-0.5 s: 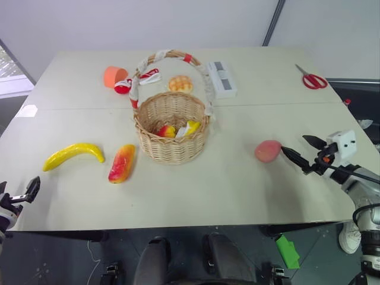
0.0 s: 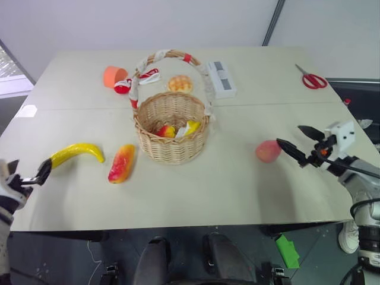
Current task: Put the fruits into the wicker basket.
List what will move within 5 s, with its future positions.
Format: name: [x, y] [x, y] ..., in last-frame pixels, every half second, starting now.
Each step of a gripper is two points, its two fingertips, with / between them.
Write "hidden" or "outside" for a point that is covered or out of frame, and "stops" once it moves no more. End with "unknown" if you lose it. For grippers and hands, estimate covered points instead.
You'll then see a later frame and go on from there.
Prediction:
yellow banana: [74, 153] [74, 152] [74, 152] [83, 144] [133, 119] [177, 106] [173, 120] [176, 121] stops
red-orange mango: [122, 163] [122, 163] [122, 163] [122, 163] [122, 163] [122, 163] [122, 163] [129, 156] [153, 123] [180, 102] [186, 123]
left gripper: [50, 159]/[18, 160] [61, 157]/[38, 153] [72, 154]/[58, 146] [86, 145]/[77, 137] [134, 123]/[126, 114] [171, 108]/[160, 96] [142, 121]/[121, 101] [133, 156]/[113, 144] [156, 131]/[138, 117] [182, 113]/[169, 99] [195, 128]/[178, 104]
right gripper: [277, 139]/[298, 126] [245, 157]/[261, 138] [214, 176]/[224, 149] [194, 185]/[201, 153] [193, 172]/[201, 138] [194, 168]/[202, 135] [194, 168]/[202, 135] [189, 170]/[195, 135] [188, 169]/[194, 135] [189, 166]/[198, 132] [234, 154]/[249, 131]

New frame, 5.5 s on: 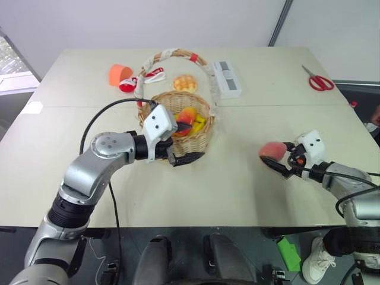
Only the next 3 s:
yellow banana: [176, 121] [170, 122] [176, 122] [176, 122] [172, 122] [204, 107] [258, 101]
red-orange mango: [185, 122] [175, 122] [182, 122] [183, 122] [177, 122] [210, 109] [263, 104]
pink peach: [273, 152] [237, 123] [172, 105] [169, 107] [163, 108] [191, 94] [258, 88]
wicker basket: [172, 119] [172, 119] [172, 119] [172, 119] [170, 118] [207, 103] [260, 97]
small red-yellow fruit: hidden [166, 132] [166, 132] [166, 132] [164, 132] [199, 117] [252, 109]
half-peeled banana: [188, 129] [188, 129] hidden [188, 129] [188, 129] [221, 116] [273, 110]
left gripper: [205, 153]/[192, 126] [168, 138]/[151, 115] [148, 137]/[128, 118] [154, 137]/[133, 118] [172, 134]/[153, 115] [175, 135]/[156, 117] [179, 130]/[160, 114]
right gripper: [260, 157]/[279, 143] [225, 132]/[245, 116] [161, 115]/[180, 100] [191, 134]/[205, 105] [194, 105]/[209, 96] [236, 91]/[241, 90] [284, 90]/[289, 89]

